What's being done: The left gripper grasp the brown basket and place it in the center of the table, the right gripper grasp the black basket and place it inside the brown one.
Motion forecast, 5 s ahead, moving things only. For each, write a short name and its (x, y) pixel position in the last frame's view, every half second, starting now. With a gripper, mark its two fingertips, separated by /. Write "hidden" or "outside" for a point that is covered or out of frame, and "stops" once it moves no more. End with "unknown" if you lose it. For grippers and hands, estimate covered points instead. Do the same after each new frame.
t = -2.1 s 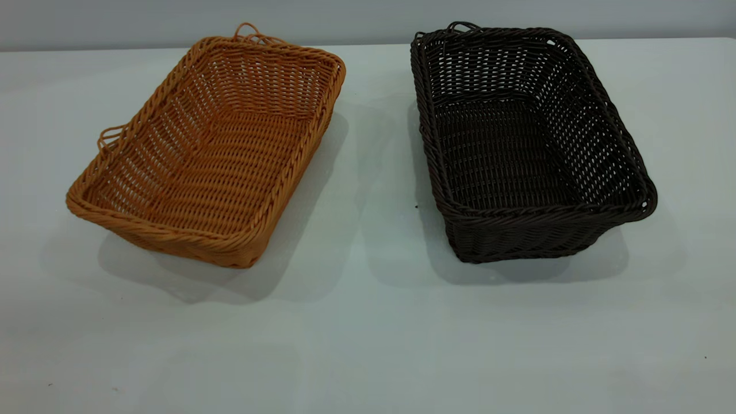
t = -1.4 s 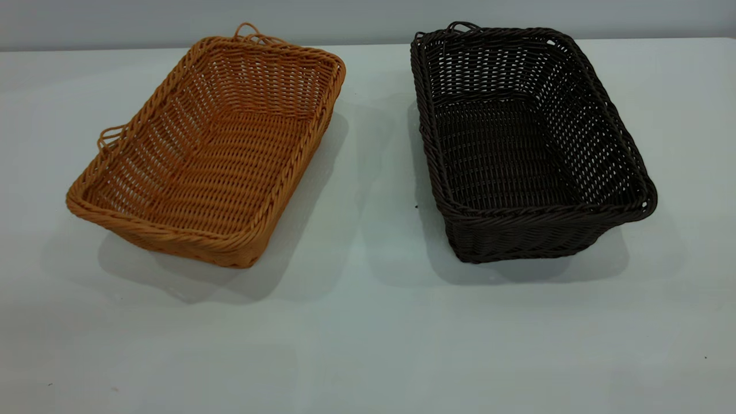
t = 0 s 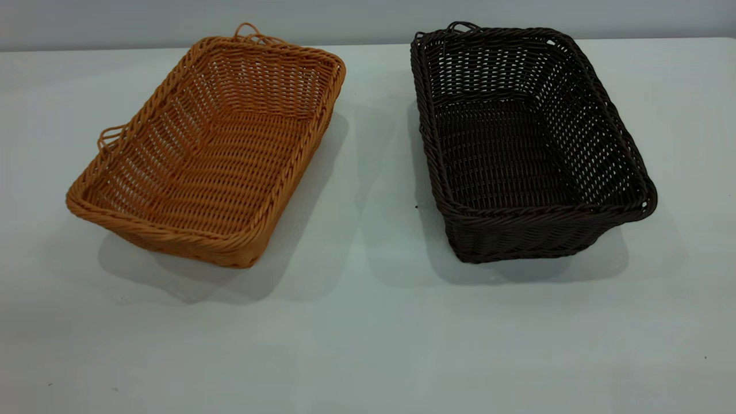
brown wicker basket: (212, 153) (212, 153) (212, 153) (212, 153) (212, 153) (212, 153) (212, 153) (214, 154) (217, 156) (219, 157) (233, 153)
black wicker basket: (526, 145) (526, 145) (526, 145) (526, 145) (526, 145) (526, 145) (522, 142) (521, 140) (519, 139) (518, 138) (568, 60)
robot's left gripper: outside outside outside outside outside outside (38, 8)/(87, 2) (115, 90)/(158, 88) (155, 169)/(191, 170) (167, 171)/(179, 171) (174, 162)/(180, 163)
robot's right gripper: outside outside (700, 128)/outside (492, 212)/(546, 263) (477, 194)/(511, 249) (527, 195)/(550, 243) (512, 194)/(533, 239) (511, 194)/(532, 240) (515, 216)/(536, 258) (528, 232)/(533, 242) (596, 112)/(602, 122)

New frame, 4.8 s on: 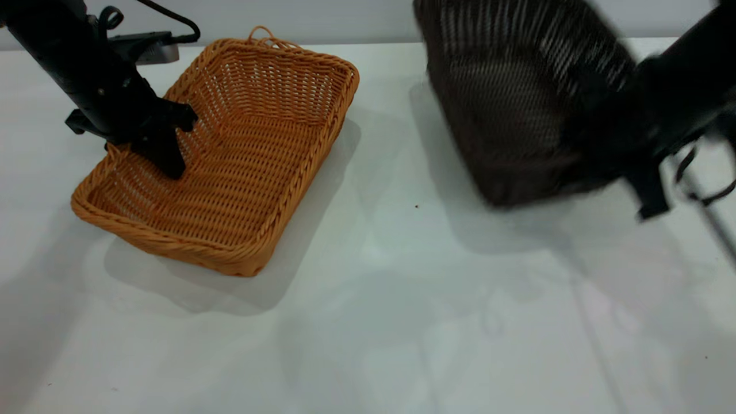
brown wicker basket: (220, 158) (255, 149) (321, 185) (324, 184) (326, 190) (327, 185) (327, 185) (327, 185) (329, 185) (344, 184) (365, 183)
black wicker basket: (536, 90) (612, 18) (609, 11) (609, 8) (606, 6) (587, 1) hidden hidden (327, 118) (343, 145) (363, 146)
robot's left gripper: (169, 173)/(176, 173) (222, 133)/(225, 136) (317, 144)/(316, 150) (316, 144)/(316, 150) (329, 116)/(330, 149) (331, 32)/(335, 73) outside outside stops
robot's right gripper: (554, 182)/(558, 192) (631, 32)/(636, 44) (637, 7)/(642, 20) outside/(642, 6) outside/(640, 4) outside outside (511, 58)/(522, 62) (462, 141)/(472, 143) (460, 161)/(475, 163) (480, 129)/(526, 126)

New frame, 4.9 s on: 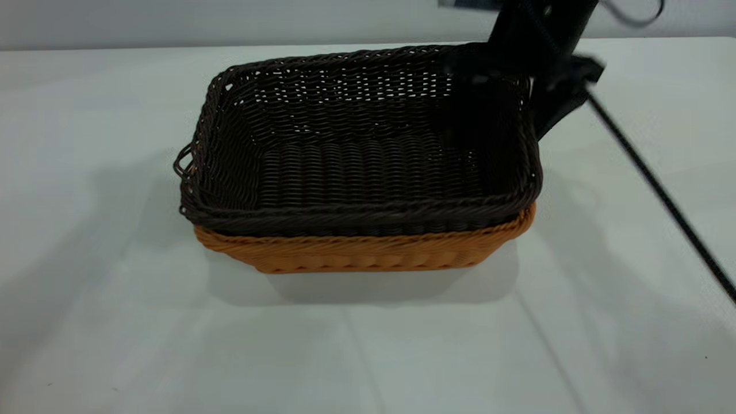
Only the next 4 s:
robot's right gripper: (465, 149)/(509, 149) (517, 47)/(569, 42) outside outside outside stops

